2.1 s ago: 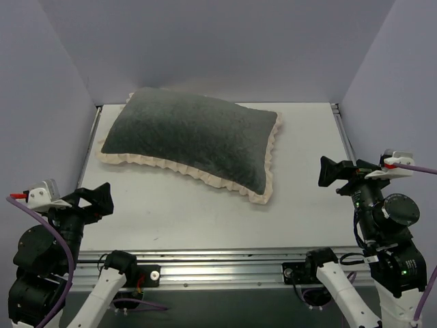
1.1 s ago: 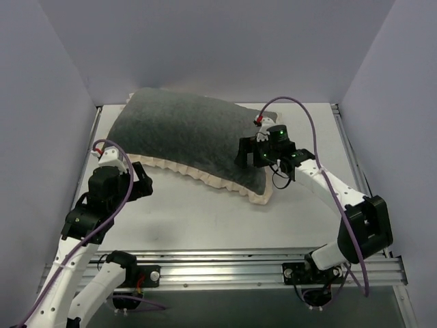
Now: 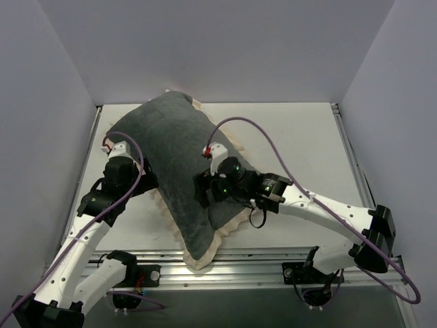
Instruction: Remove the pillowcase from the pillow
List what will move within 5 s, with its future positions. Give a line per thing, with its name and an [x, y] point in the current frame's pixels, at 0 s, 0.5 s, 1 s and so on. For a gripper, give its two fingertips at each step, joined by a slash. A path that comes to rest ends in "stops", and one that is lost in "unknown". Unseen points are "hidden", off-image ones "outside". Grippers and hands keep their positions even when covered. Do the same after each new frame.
grey and white ruffled pillowcase: [190, 172] [191, 173] [199, 184] [203, 186] [203, 186] [202, 187] [204, 186] [204, 186] [209, 182] [254, 164] [250, 180]
robot's left gripper: [133, 185]/[156, 177] [148, 171]/[169, 164] [156, 170]/[177, 164] [150, 170]/[172, 165] [159, 186]/[179, 180] [163, 187]/[182, 181] [161, 183]/[181, 177] [163, 182]/[183, 177] [170, 184]/[190, 179] [213, 179]/[233, 179] [193, 200]/[212, 195]
robot's right gripper: [195, 196]/[214, 184] [223, 161]/[241, 158] [221, 186]/[238, 180] [240, 154]/[262, 154] [236, 158]/[253, 162] [223, 161]/[241, 162] [239, 160]/[258, 164] [232, 179]/[248, 184] [228, 171]/[229, 171] [246, 140]/[248, 140] [217, 169]/[219, 168]

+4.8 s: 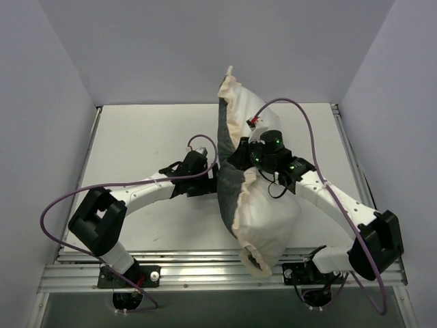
grey and white ruffled pillowcase: [254, 175] [242, 191] [228, 195] [229, 195] [207, 170] [198, 165] stops
robot's left gripper: [204, 192]/[223, 189] [167, 191]/[187, 184] [160, 198]/[182, 194] [182, 192]/[202, 187] [168, 196]/[187, 188] [163, 174]/[185, 171] [177, 154]/[200, 155] [187, 153]/[209, 154] [185, 160]/[206, 158] [180, 166]/[201, 162] [190, 159]/[212, 166]
robot's right gripper: [229, 159]/[231, 159] [204, 176]/[208, 174] [207, 165]/[227, 158] [226, 175]/[245, 172] [196, 148]/[213, 143] [204, 145]/[227, 138] [226, 156]/[252, 155] [227, 159]/[249, 159] [251, 169]/[256, 170] [265, 184]/[267, 185] [256, 180]/[257, 181]

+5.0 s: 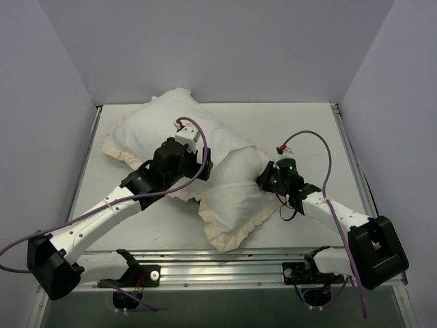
grey and white ruffled pillowcase: [195, 164] [197, 163] [197, 162] [196, 162] [195, 164] [195, 164] [195, 164] [194, 164] [194, 163] [189, 164] [178, 170]
white pillow: hidden hidden hidden hidden hidden hidden hidden hidden hidden [190, 162] [180, 168]
robot's left gripper: [191, 157]/[213, 164] [207, 157]/[230, 160] [211, 152]/[236, 155] [187, 148]/[214, 153] [150, 152]/[178, 155] [155, 152]/[183, 153] [223, 156]/[246, 160] [228, 162]/[251, 167] [235, 169]/[235, 169] [221, 167]/[221, 167] [212, 173]/[212, 173]
robot's right gripper: [256, 180]/[257, 180] [257, 179]/[258, 179] [259, 179]/[260, 179] [258, 179]/[259, 179] [258, 178]/[259, 178] [259, 178]/[261, 178] [260, 178]/[261, 178] [260, 179]/[261, 179] [259, 179]/[261, 180] [266, 167]/[267, 168] [271, 160]/[272, 161]

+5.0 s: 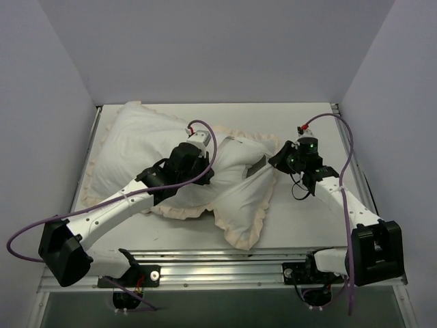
grey and white ruffled pillowcase: [178, 171] [172, 170] [176, 171] [176, 167] [177, 167] [177, 167] [177, 168] [180, 175] [182, 175] [193, 170] [194, 164]
white pillow: [180, 168] [176, 167] [178, 167] [178, 164] [178, 164] [178, 159] [178, 159] [185, 167] [186, 168] [196, 164] [196, 157]
robot's left gripper: [212, 173]/[212, 173] [209, 176]/[209, 176] [217, 160]/[217, 160] [228, 153]/[228, 153] [227, 151]/[227, 151] [213, 136]/[213, 136] [215, 132]/[215, 132] [223, 147]/[229, 146] [166, 151]/[186, 145] [163, 166]/[180, 157] [165, 164]/[183, 158]
robot's right gripper: [272, 160]/[273, 160] [266, 158]/[267, 158] [266, 153]/[278, 158] [241, 162]/[260, 167] [235, 171]/[247, 174] [251, 196]/[253, 196] [247, 200]/[250, 201] [252, 189]/[271, 187] [231, 189]/[254, 184] [230, 195]/[232, 195] [220, 189]/[222, 188]

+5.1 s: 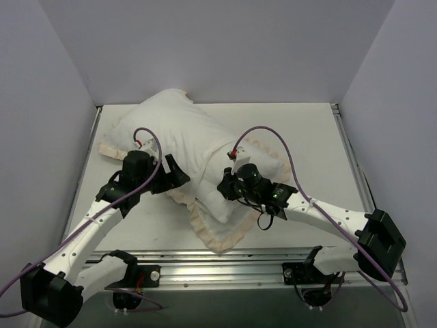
grey and white ruffled pillowcase: [193, 163] [193, 163] [192, 162] [193, 163] [194, 166] [193, 161] [190, 156] [184, 154] [182, 153] [180, 151] [184, 155]
white pillow: [195, 155] [195, 155] [196, 155] [202, 160] [208, 168] [210, 165] [208, 163] [201, 164] [196, 165] [194, 164] [200, 169]
robot's left gripper: [172, 183]/[189, 177] [176, 205]/[189, 198] [185, 193]/[186, 193] [169, 188]/[169, 188] [165, 184]/[166, 184] [146, 172]/[165, 161] [181, 148]/[203, 145] [171, 159]/[194, 157] [202, 132]/[224, 137] [208, 136]/[224, 141] [204, 129]/[204, 129]
robot's right gripper: [219, 187]/[220, 186] [218, 185]/[220, 184] [217, 185]/[219, 185] [244, 175]/[246, 175] [244, 213]/[246, 211] [231, 194]/[248, 183] [248, 161]/[266, 161] [221, 181]/[239, 176] [231, 168]/[250, 167] [222, 177]/[223, 177] [228, 176]/[229, 175]

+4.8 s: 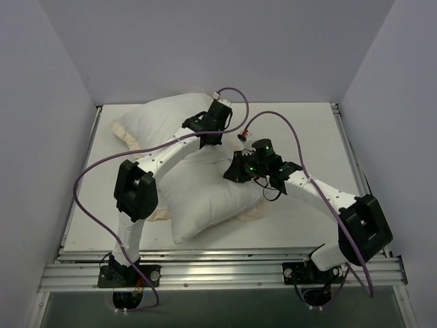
grey and white ruffled pillowcase: [180, 150] [190, 161] [187, 153] [186, 148] [185, 148] [185, 147] [185, 146] [184, 146] [184, 144] [184, 141] [183, 138]
white pillow: [193, 163] [209, 176] [214, 180] [208, 173] [208, 173] [207, 172] [206, 171] [207, 168] [210, 166] [210, 163] [209, 159]
robot's left gripper: [211, 138]/[211, 138] [177, 104]/[177, 104] [178, 111]/[182, 111] [159, 121]/[182, 116] [126, 177]/[149, 170] [120, 181]/[142, 172] stops
robot's right gripper: [224, 176]/[226, 176] [241, 170]/[243, 169] [254, 180]/[256, 179] [248, 173]/[257, 172] [236, 166]/[260, 157] [206, 195]/[225, 175] [205, 191]/[224, 172] [213, 183]/[233, 166] [201, 192]/[222, 171] [196, 204]/[213, 182] [212, 188]/[216, 183]

